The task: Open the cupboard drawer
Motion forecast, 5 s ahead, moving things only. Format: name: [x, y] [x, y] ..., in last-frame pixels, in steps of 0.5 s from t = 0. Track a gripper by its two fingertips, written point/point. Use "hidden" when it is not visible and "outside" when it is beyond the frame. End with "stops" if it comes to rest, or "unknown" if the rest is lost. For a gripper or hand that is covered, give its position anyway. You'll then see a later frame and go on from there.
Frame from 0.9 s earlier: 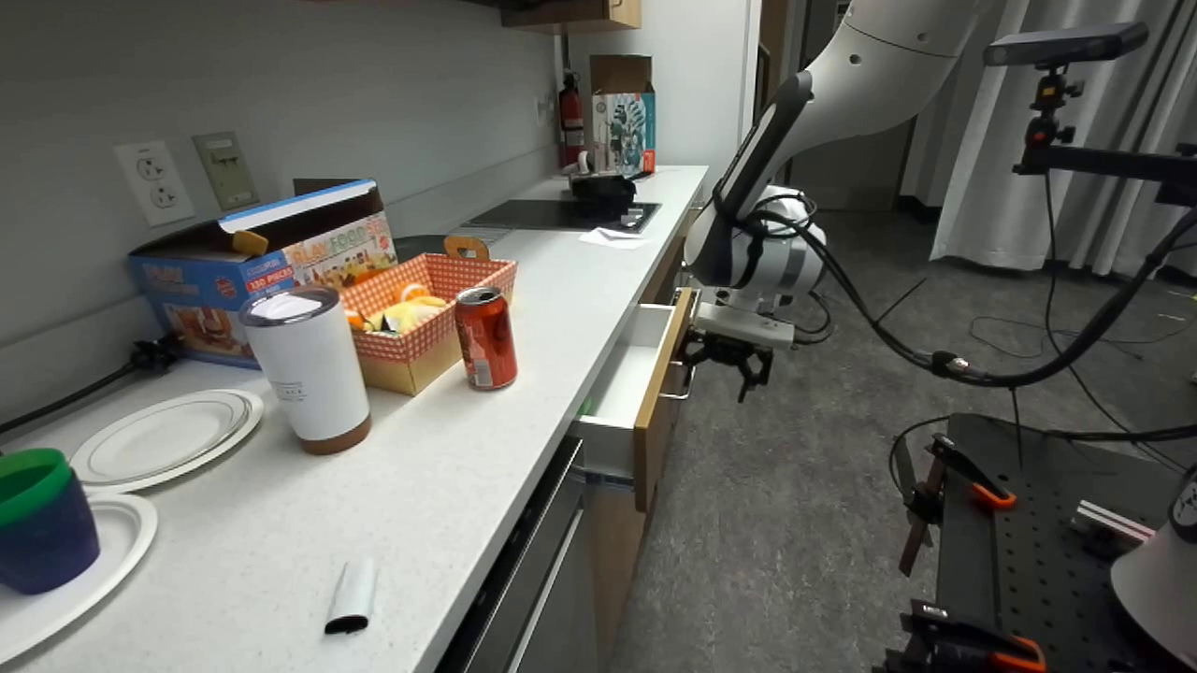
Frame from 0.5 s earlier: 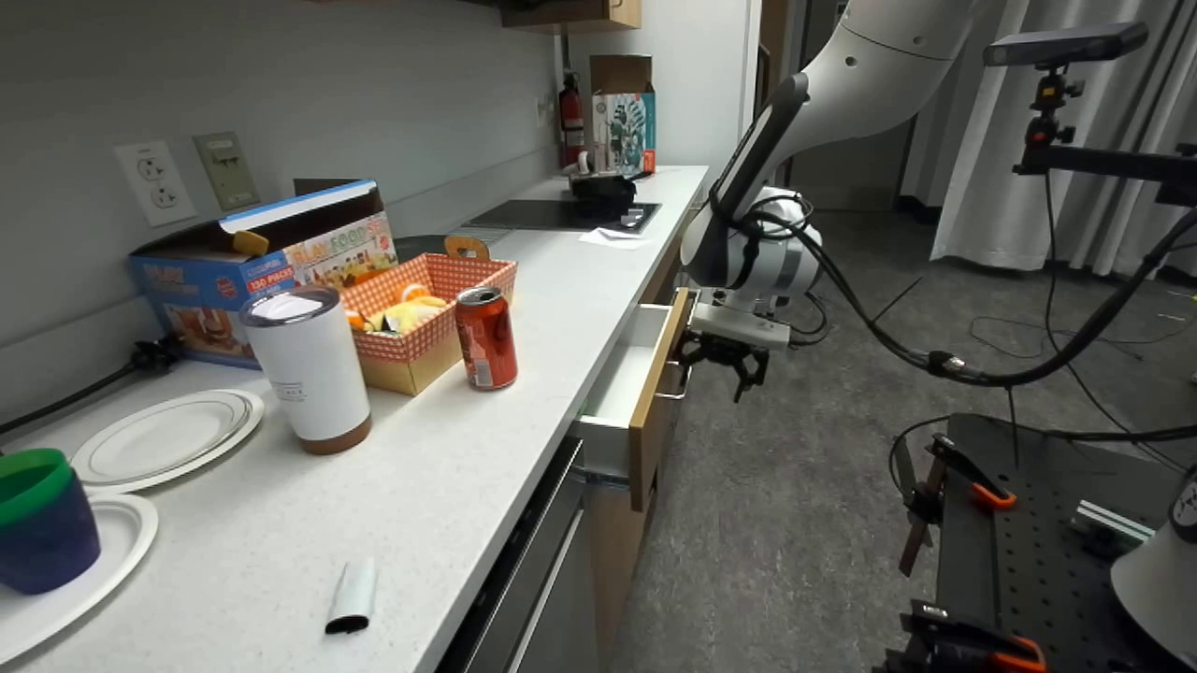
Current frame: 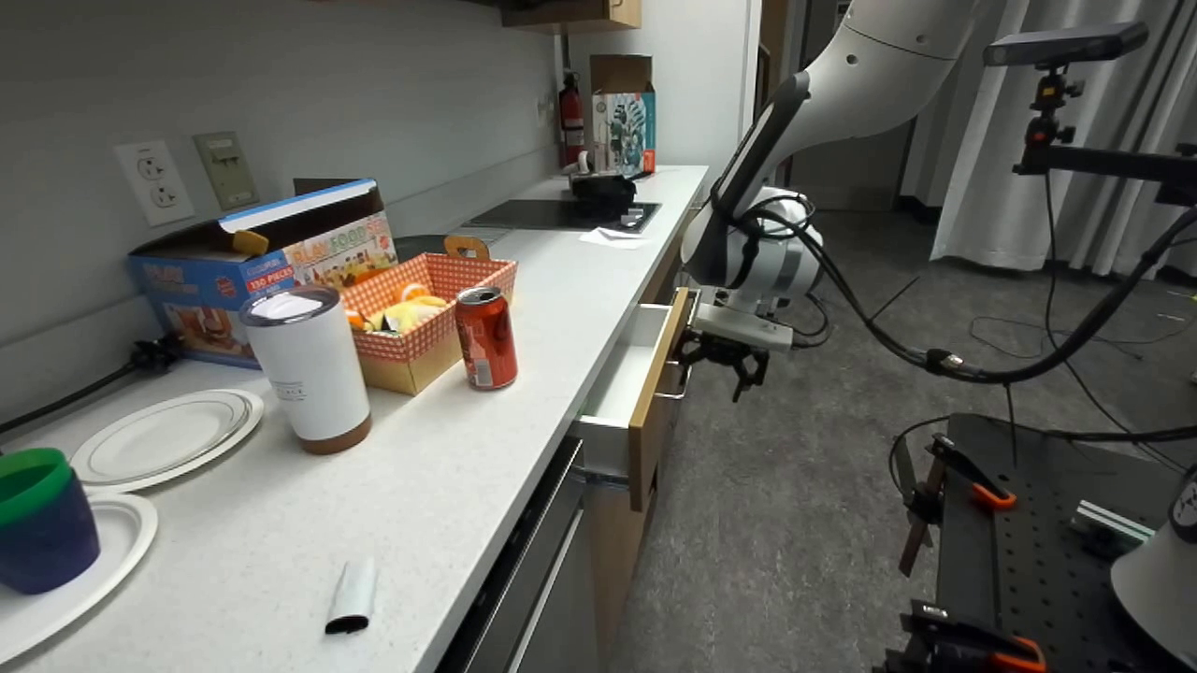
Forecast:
white drawer with wooden front: [625, 394] [623, 394] [623, 394] [623, 394] [623, 394] [623, 394] [642, 400] [671, 405] [701, 409] [730, 413] [731, 413]
green plush pear: hidden hidden hidden hidden hidden hidden [602, 404] [637, 408] [685, 415] [730, 421] [731, 421]
gripper: [732, 398]/[683, 383] [725, 366]/[678, 346] [730, 361]/[684, 339] [703, 375]/[656, 352] [689, 390]/[641, 372] [675, 395]/[626, 382] [719, 377]/[671, 368] [794, 360]/[744, 354] [855, 358]/[800, 357] [883, 359]/[826, 368] [894, 312]/[834, 333]

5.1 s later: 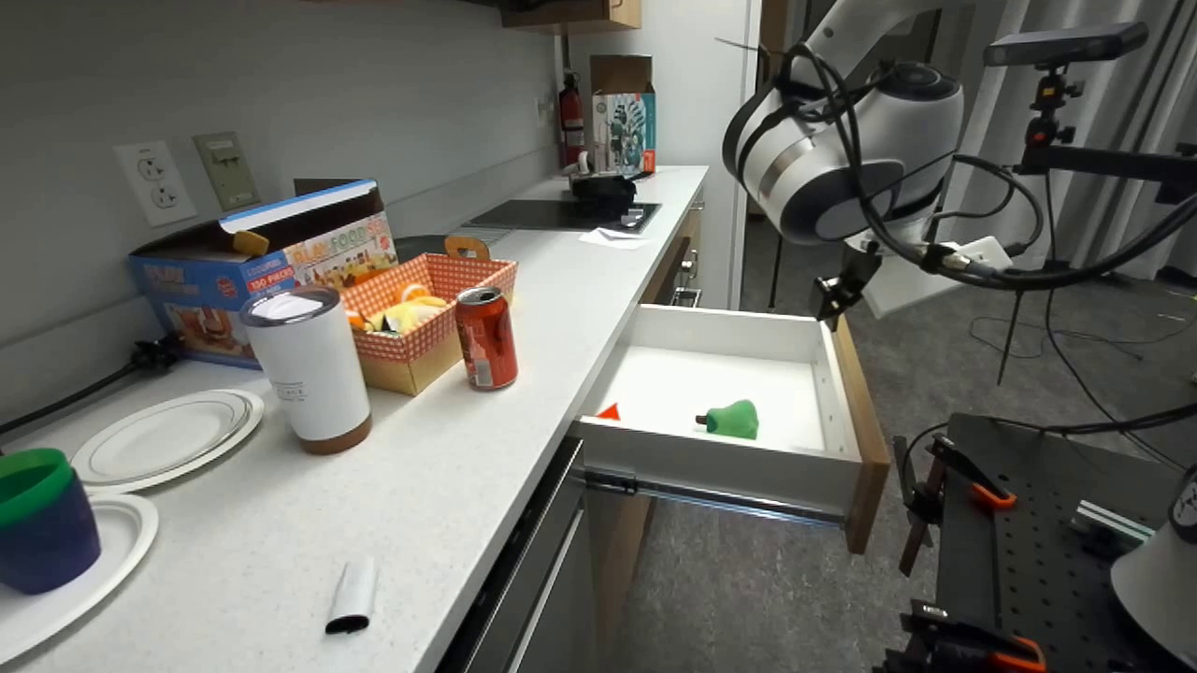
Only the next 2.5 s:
gripper: [891, 302]/[832, 325] [871, 315]/[818, 339] [858, 345]/[811, 368] stops

